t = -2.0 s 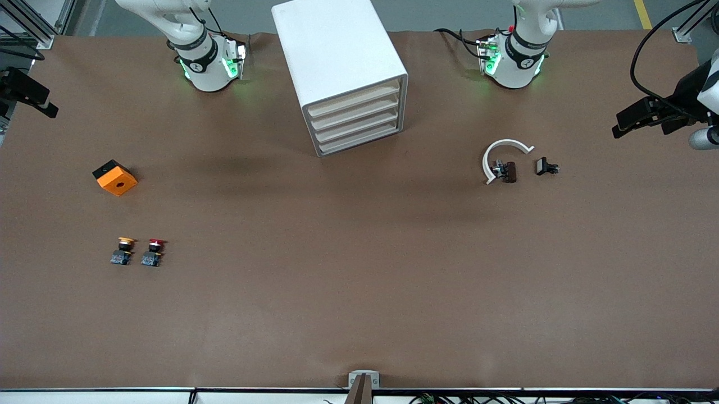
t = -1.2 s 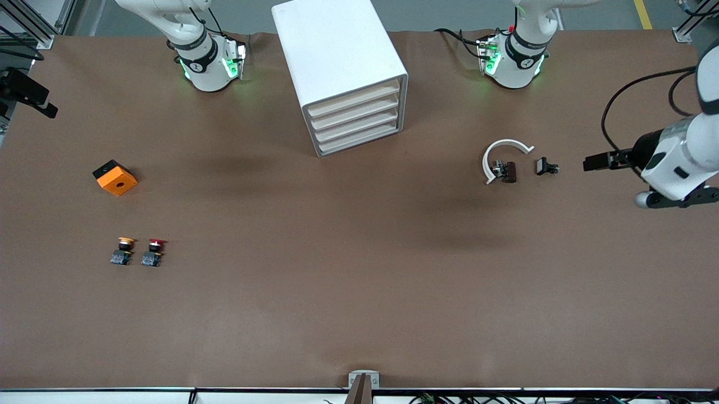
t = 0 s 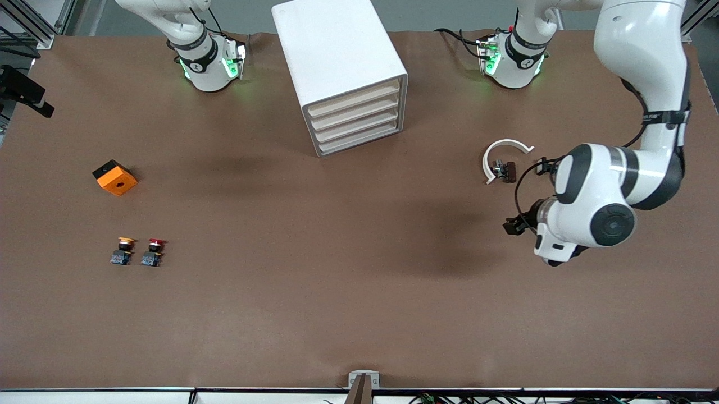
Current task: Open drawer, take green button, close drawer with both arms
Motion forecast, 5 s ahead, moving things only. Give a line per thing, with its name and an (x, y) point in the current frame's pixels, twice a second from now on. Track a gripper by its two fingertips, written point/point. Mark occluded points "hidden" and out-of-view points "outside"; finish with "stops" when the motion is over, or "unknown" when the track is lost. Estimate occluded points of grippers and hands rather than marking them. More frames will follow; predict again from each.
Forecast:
robot's left gripper: (508, 222)/(536, 204) (473, 228)/(488, 199) (450, 209)/(457, 179) (429, 183)/(433, 157) (415, 170)/(417, 148) (399, 148)/(400, 133) (391, 138)/(392, 125) (389, 127)/(389, 115) (387, 115)/(388, 105) (386, 103)/(386, 100) (386, 103)/(386, 101)
robot's right gripper: (3, 110)/(50, 113) outside/(48, 114) outside/(47, 114) outside/(46, 114) outside/(46, 114) outside/(46, 114) outside/(46, 114) outside/(46, 114) outside/(47, 117) (43, 163)/(85, 163) (37, 174)/(79, 172)

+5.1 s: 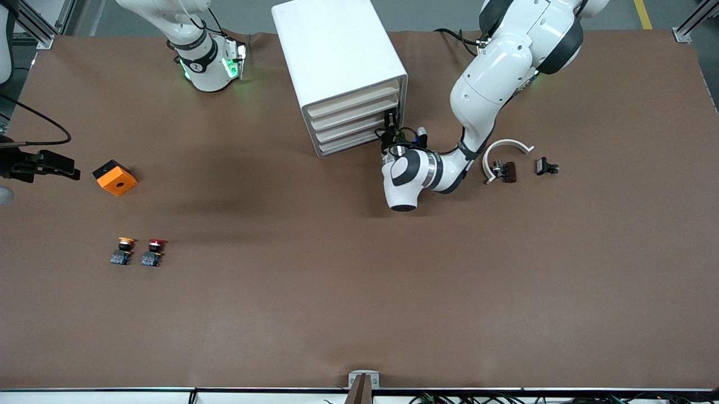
white drawer: (345, 93) (350, 108) (355, 123) (361, 138) (366, 153) (368, 158) (370, 164) stops
green push button: hidden hidden hidden (386, 159) (392, 174) (395, 181) (397, 187) stops
robot's left gripper: (386, 103)/(386, 102) (391, 129)/(391, 127) (399, 154)/(399, 151) (400, 168)/(401, 164) (408, 185)/(408, 182) (410, 189)/(411, 183) (413, 199)/(414, 180) (418, 206)/(420, 184) stops
robot's right gripper: (33, 178)/(76, 176) (34, 179)/(76, 180) (99, 169)/(136, 184) (214, 158)/(244, 181) (321, 137)/(345, 160) (361, 152)/(382, 173) (368, 167)/(389, 189) (372, 174)/(393, 195) (377, 181)/(397, 202) (379, 184)/(396, 202) (389, 190)/(397, 200)

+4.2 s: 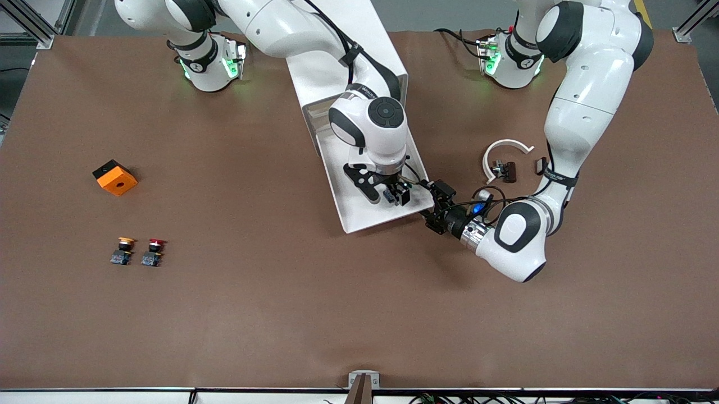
green push button: (397, 191) (397, 191) (397, 194) (387, 203) (362, 216) (329, 227) (272, 239) (231, 239) (203, 240) (196, 242) (189, 244)
robot's left gripper: (417, 206)/(420, 182) (419, 206)/(422, 182) (422, 208)/(424, 184) (433, 212)/(433, 188) (440, 219)/(442, 194) (448, 233)/(457, 204) (443, 238)/(454, 209) (426, 215)/(446, 192) (437, 212)/(464, 197) (427, 211)/(454, 197) (418, 204)/(443, 190)
robot's right gripper: (377, 182)/(397, 202) (386, 190)/(395, 200) (389, 192)/(397, 202) (375, 205)/(383, 214) (348, 216)/(359, 225) (315, 230)/(327, 238) (259, 248)/(273, 253) (220, 249)/(233, 251) (194, 248)/(207, 249) (187, 249)/(200, 250) (176, 251)/(188, 252)

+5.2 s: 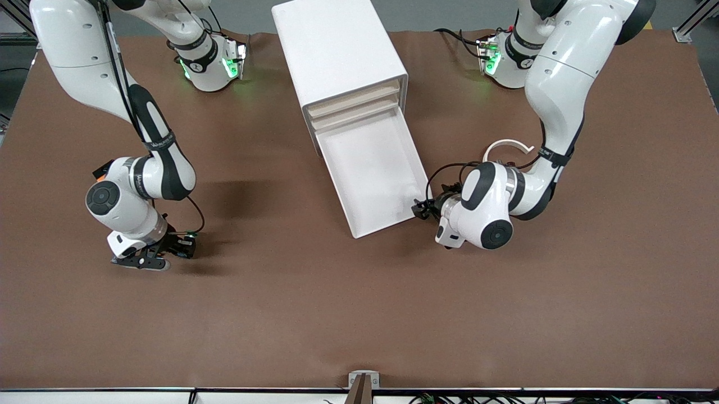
white drawer: (374, 169) (374, 169) (374, 171) (375, 172) (372, 167) (367, 160) (364, 149) (358, 133) (356, 126) (354, 120) (354, 120)
robot's left gripper: (416, 201)/(441, 187) (422, 192)/(430, 187) (425, 190)/(427, 189) (428, 187)/(429, 186) (424, 180)/(426, 179) (417, 173)/(419, 172) (412, 160)/(413, 159) (403, 141)/(405, 140) (398, 128)/(400, 127) (386, 125)/(400, 119) (385, 141)/(411, 128)
robot's right gripper: (176, 253)/(189, 254) (177, 259)/(189, 260) (178, 260)/(190, 261) (173, 261)/(186, 262) (163, 261)/(192, 264) (147, 253)/(178, 256) (108, 227)/(142, 231) (75, 206)/(112, 211) (58, 194)/(97, 198) (59, 194)/(98, 198) (50, 193)/(92, 197)

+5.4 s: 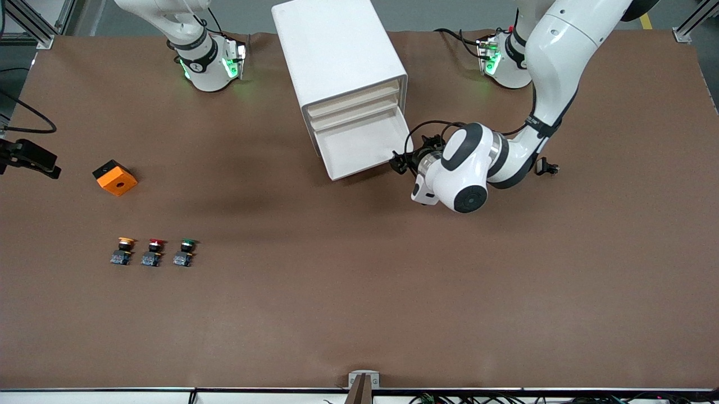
robot's left gripper: (395, 154)/(421, 139) (408, 173)/(434, 158) (405, 187)/(431, 172) (405, 192)/(430, 175) (391, 194)/(417, 178) (376, 186)/(404, 173) (367, 185)/(394, 172) (358, 175)/(385, 164) (358, 175)/(385, 164) (362, 182)/(390, 171) (364, 181)/(392, 172)
robot's right gripper: (5, 169)/(56, 174) (3, 161)/(53, 166) (8, 152)/(54, 157) outside/(48, 142) outside/(40, 131) outside/(48, 131) (1, 125)/(51, 128) (6, 117)/(54, 121) stops

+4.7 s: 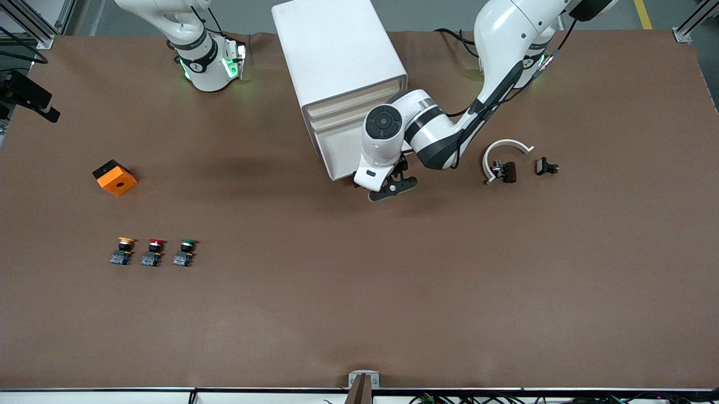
white drawer: (354, 120) (354, 119) (353, 115) (349, 105) (347, 100) stops
robot's left gripper: (365, 185)/(393, 175) (363, 177)/(391, 168) (360, 171)/(387, 161) (355, 158)/(381, 148) (354, 156)/(379, 144) (352, 154)/(377, 141) (351, 154)/(376, 141) (351, 153)/(376, 141) (345, 155)/(369, 141) (346, 177)/(371, 161) (403, 205)/(429, 185)

